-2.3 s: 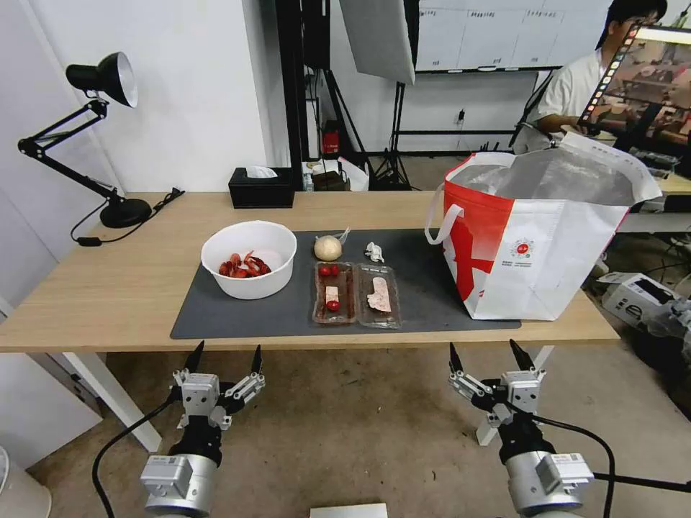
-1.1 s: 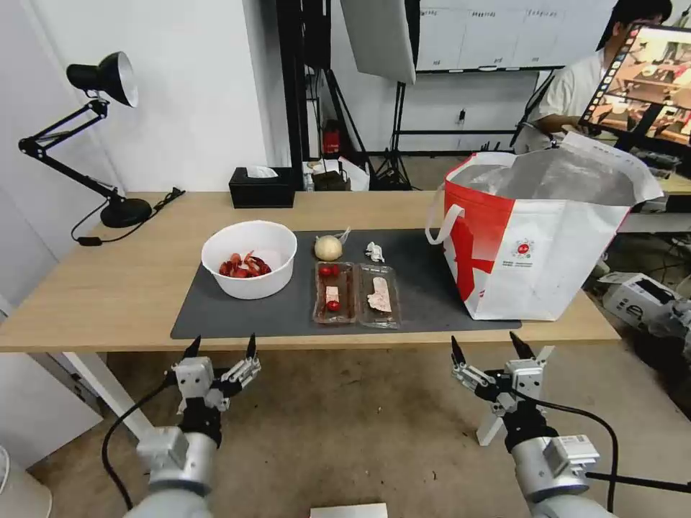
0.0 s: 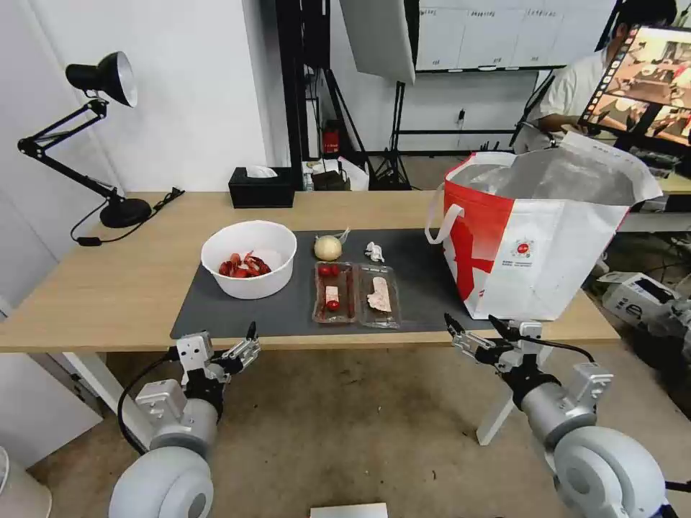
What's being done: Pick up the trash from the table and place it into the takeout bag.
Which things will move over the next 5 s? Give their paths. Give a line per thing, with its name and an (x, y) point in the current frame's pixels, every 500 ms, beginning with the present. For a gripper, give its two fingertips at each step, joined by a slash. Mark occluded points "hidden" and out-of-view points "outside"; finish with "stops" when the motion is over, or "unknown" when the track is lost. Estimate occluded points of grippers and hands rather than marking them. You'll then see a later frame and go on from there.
robot's left gripper: (203, 333)/(254, 322) (197, 334)/(249, 325) (189, 334)/(243, 327) (183, 341)/(238, 333) (182, 343)/(237, 335) stops
robot's right gripper: (493, 317)/(448, 316) (478, 321)/(439, 312) (418, 332)/(404, 299) (389, 342)/(378, 306) (385, 338)/(375, 300) (379, 340)/(368, 302) (378, 334)/(367, 297) (376, 331)/(365, 294) (371, 332)/(360, 295) (370, 330)/(359, 293) (370, 324)/(360, 287)

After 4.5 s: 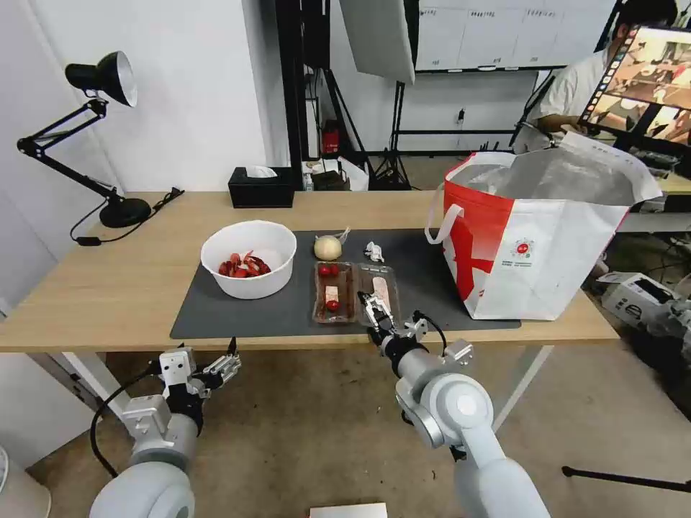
clear plastic food container: (356, 295) (354, 291) (352, 288) (345, 287) (336, 289) stops
robot's left gripper: (181, 347)/(234, 338) (180, 347)/(234, 338) (178, 347)/(232, 339) (178, 348)/(232, 339) (176, 352)/(231, 342) (171, 352)/(227, 342) (171, 345)/(227, 336) (179, 339)/(234, 332) (193, 330)/(244, 324) (222, 318)/(266, 310) (246, 307)/(276, 290)
robot's right gripper: (370, 330)/(359, 293) (370, 324)/(360, 287) (380, 307)/(370, 270) (370, 293)/(360, 256) (350, 303)/(335, 268) (354, 285)/(337, 251) (353, 215)/(315, 226) (334, 239)/(312, 252) (330, 259)/(327, 262) (334, 265)/(334, 265) (340, 269)/(339, 269)

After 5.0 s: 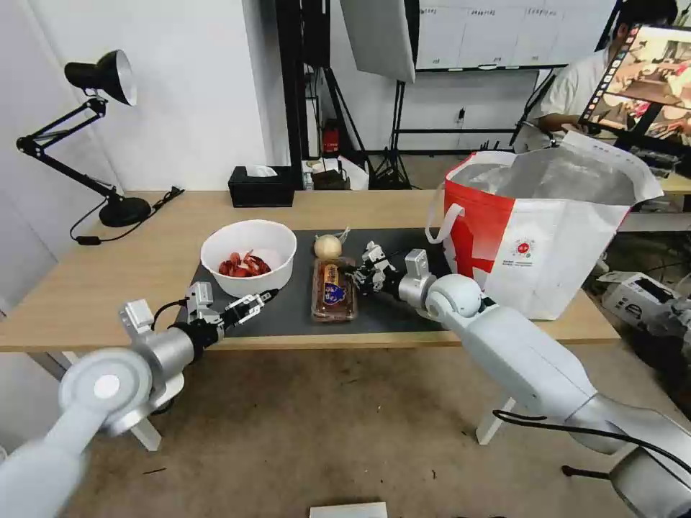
clear plastic food container: (334, 288) (335, 288) (334, 288) (334, 288) (334, 288) (334, 288) (334, 288) (334, 290) (329, 277) (318, 241) (333, 164)
robot's left gripper: (246, 307)/(276, 290) (260, 299)/(287, 279) (283, 300)/(310, 282) (294, 301)/(322, 284) (300, 304)/(330, 288) (309, 302)/(335, 289) (319, 301)/(329, 297) (323, 302)/(323, 302) (318, 289)/(318, 289) (306, 255)/(307, 255) (318, 188)/(318, 188)
robot's right gripper: (340, 269)/(339, 269) (333, 269)/(333, 269) (332, 267)/(332, 267) (334, 268)/(333, 268) (335, 269)/(335, 269) (335, 268)/(335, 268) (334, 267)/(334, 267) (333, 267)/(333, 267) (362, 232)/(361, 232) (426, 255)/(420, 258) (469, 303)/(438, 316)

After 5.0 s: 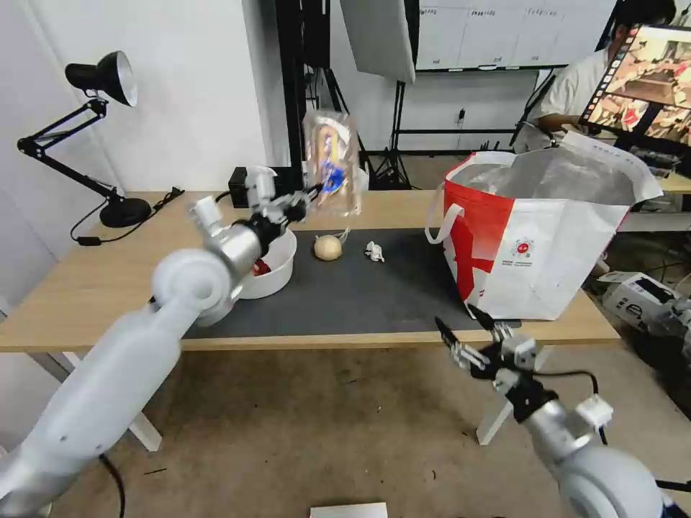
clear plastic food container: (333, 164) (417, 128) (497, 110) (515, 125) hidden hidden hidden hidden hidden hidden hidden
robot's left gripper: (318, 188)/(318, 188) (408, 136)/(409, 136) (474, 135)/(474, 135) (491, 149)/(491, 149) (487, 145)/(505, 153) (427, 141)/(473, 158) (303, 193)/(348, 208) (245, 234)/(293, 251) (206, 298)/(254, 311) (178, 337)/(228, 345) (179, 340)/(229, 347)
robot's right gripper: (469, 303)/(438, 316) (484, 340)/(439, 355) (480, 342)/(436, 357) (478, 344)/(434, 359) (473, 344)/(430, 360) (468, 344)/(425, 359) (463, 331)/(419, 347) (471, 323)/(425, 334) (489, 328)/(441, 337) (485, 342)/(440, 354) (478, 345)/(434, 358)

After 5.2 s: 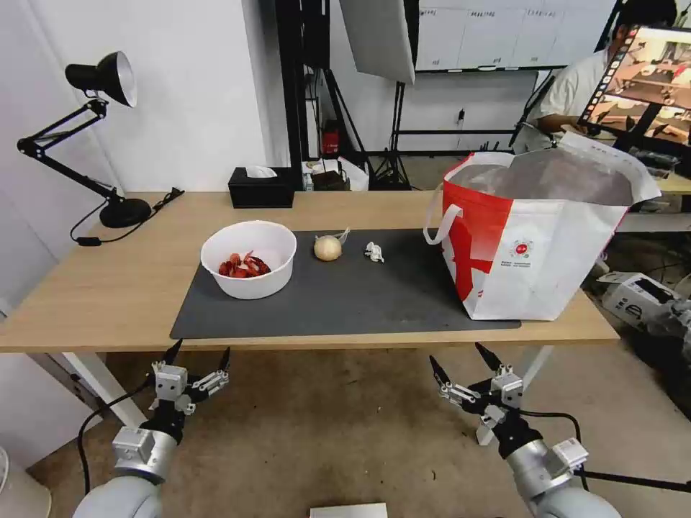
crumpled white tissue: (374, 253) (374, 253) (374, 253) (374, 253) (374, 253) (374, 253) (374, 253) (375, 248) (383, 224) (391, 200) (437, 127)
robot's right gripper: (477, 345)/(432, 358) (467, 344)/(424, 360) (432, 302)/(390, 322) (411, 263)/(369, 271) (388, 247)/(348, 251) (394, 241)/(355, 244) (394, 244)/(357, 246) (389, 247)/(359, 247) (380, 249)/(370, 249) (377, 224)/(377, 224) (436, 128)/(436, 128)

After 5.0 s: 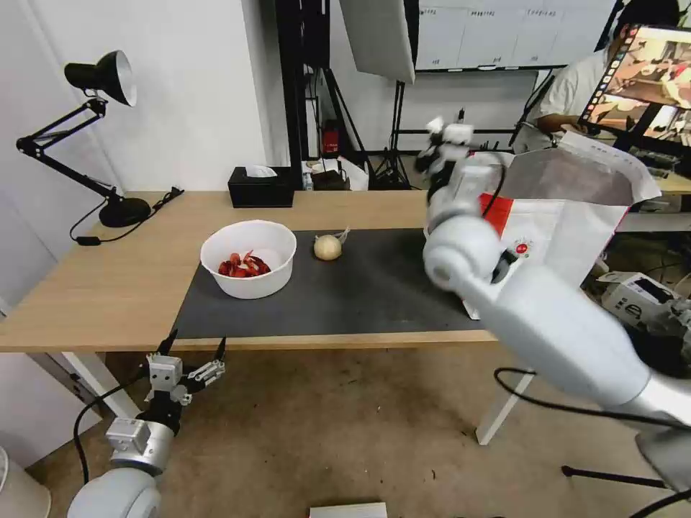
crumpled white tissue: (437, 127) (478, 132) hidden hidden hidden hidden hidden hidden hidden hidden hidden
robot's right gripper: (436, 128)/(436, 128) (479, 131)/(478, 131) (499, 138)/(473, 134) (508, 150)/(457, 143) (457, 174)/(408, 174) (450, 254)/(404, 264) (464, 310)/(419, 320) (470, 329)/(424, 337) (471, 335)/(425, 342) (471, 334)/(425, 341) (467, 341)/(421, 349)

